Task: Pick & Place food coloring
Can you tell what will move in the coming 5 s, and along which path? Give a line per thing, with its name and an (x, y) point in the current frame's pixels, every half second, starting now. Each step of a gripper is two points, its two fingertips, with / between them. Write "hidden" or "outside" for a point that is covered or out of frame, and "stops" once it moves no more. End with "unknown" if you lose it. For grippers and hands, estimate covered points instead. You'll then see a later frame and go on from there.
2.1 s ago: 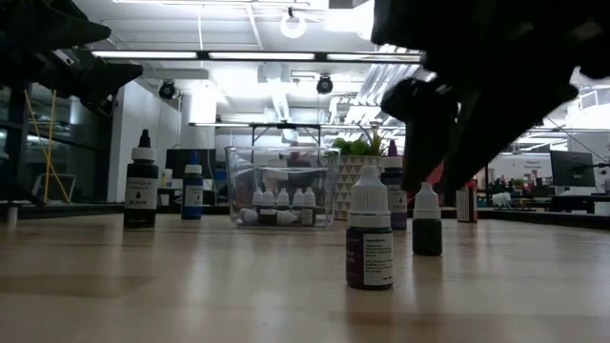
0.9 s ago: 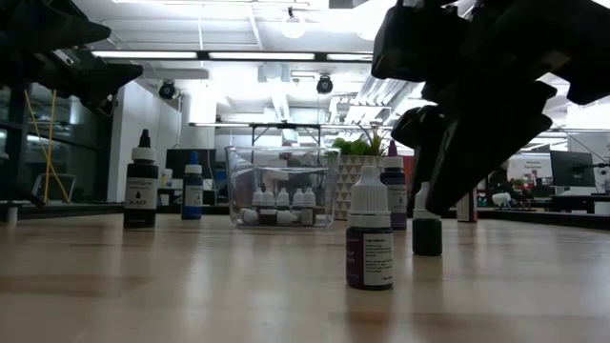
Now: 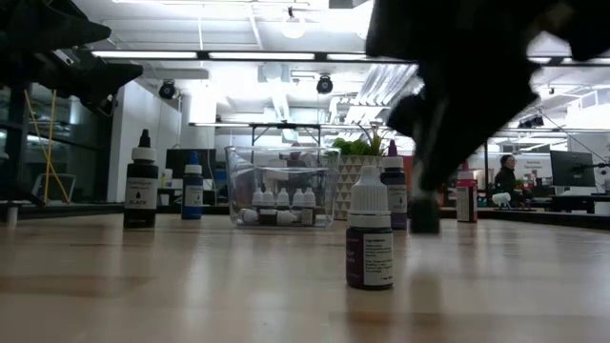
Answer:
small dark green dropper bottle: (424, 198) (326, 40) (299, 37) (293, 115) (303, 150) (313, 184) (316, 191) (316, 193) (319, 194) (320, 196) (315, 204)
clear plastic bin: (283, 188) (283, 188) (283, 188) (283, 188) (283, 188) (283, 188) (285, 188) (289, 188) (293, 188) (296, 188) (300, 187)
robot's right gripper: (423, 191)/(417, 193) (327, 30)/(326, 36) (297, 29)/(301, 34) (290, 111)/(295, 113) (307, 160)/(311, 161) (311, 177)/(315, 178) (312, 181)/(317, 182) (312, 183)/(318, 184) (313, 183)/(320, 184) (315, 183)/(323, 184) (313, 183)/(326, 185)

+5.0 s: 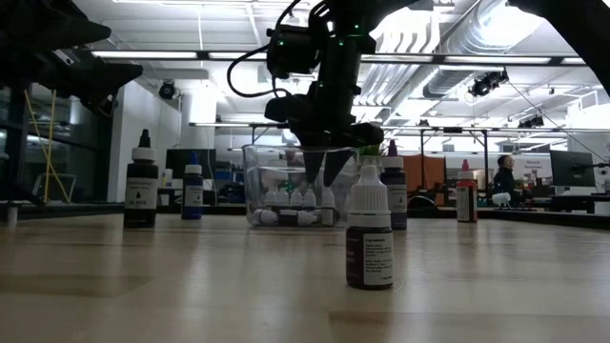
robot's right gripper: (313, 183)/(326, 185) (295, 158)/(310, 161) (288, 65)/(299, 73) outside/(360, 11) outside outside (389, 3)/(360, 42) (390, 80)/(355, 102) (384, 139)/(351, 150) (378, 176)/(349, 180) (379, 211)/(352, 210)

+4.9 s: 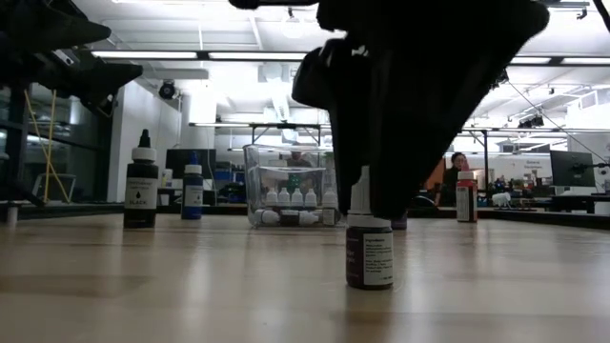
small purple-label dropper bottle: (369, 228) (370, 229) hidden hidden (221, 39) (301, 114) (297, 176) (288, 189) (281, 198) stops
robot's right gripper: (381, 210)/(352, 210) (374, 211)/(361, 211) (297, 136)/(296, 142) outside (221, 30)/(225, 32) (298, 108)/(302, 108) (295, 166)/(299, 166) (282, 177)/(287, 177) (277, 191)/(282, 192) (273, 192)/(280, 193) (269, 191)/(279, 192)

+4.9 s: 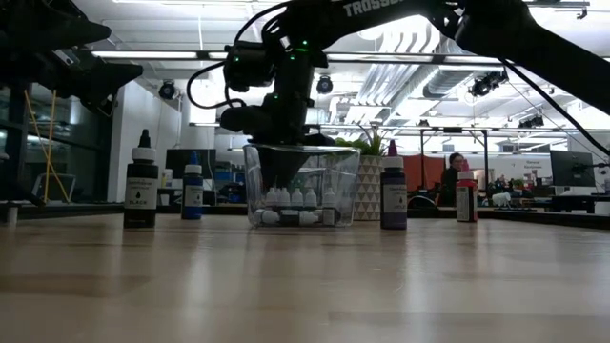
robot's right gripper: (270, 191)/(279, 192) (271, 176)/(283, 177) (277, 91)/(287, 95) (348, 6)/(355, 14) outside/(475, 3) outside (608, 112)/outside outside outside outside outside

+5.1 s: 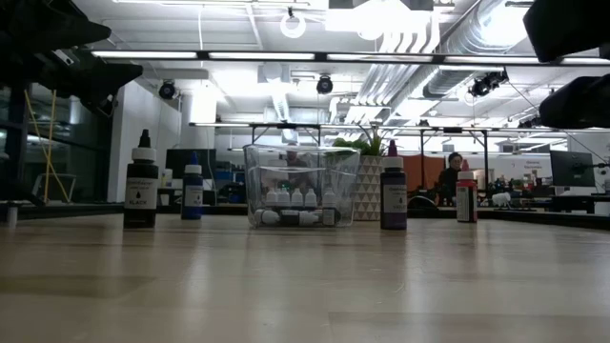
small blue-label dropper bottle: hidden hidden hidden hidden hidden (608, 189) (603, 188) (535, 193) (428, 202) (321, 211) (278, 214)
robot's right gripper: outside outside outside outside outside outside (602, 160)/(602, 160) (454, 104)/(454, 104) (311, 80)/(311, 80) (293, 135)/(293, 135) (290, 131)/(290, 131)

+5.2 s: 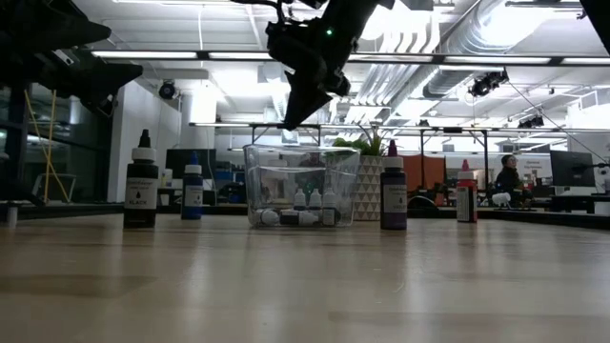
large black food coloring bottle: (141, 180) (141, 180) (141, 180) (141, 180) (141, 180) (141, 180) (141, 180) (141, 180) (141, 180) (144, 181) (168, 177)
robot's right gripper: (287, 129)/(287, 129) (273, 120)/(273, 120) (236, 90)/(236, 90) (194, 116)/(194, 117) (150, 131)/(165, 140) (138, 152)/(157, 160) (131, 152)/(149, 161) (129, 151)/(146, 158) (134, 153)/(143, 157) (140, 157)/(148, 160) (159, 155)/(169, 156)

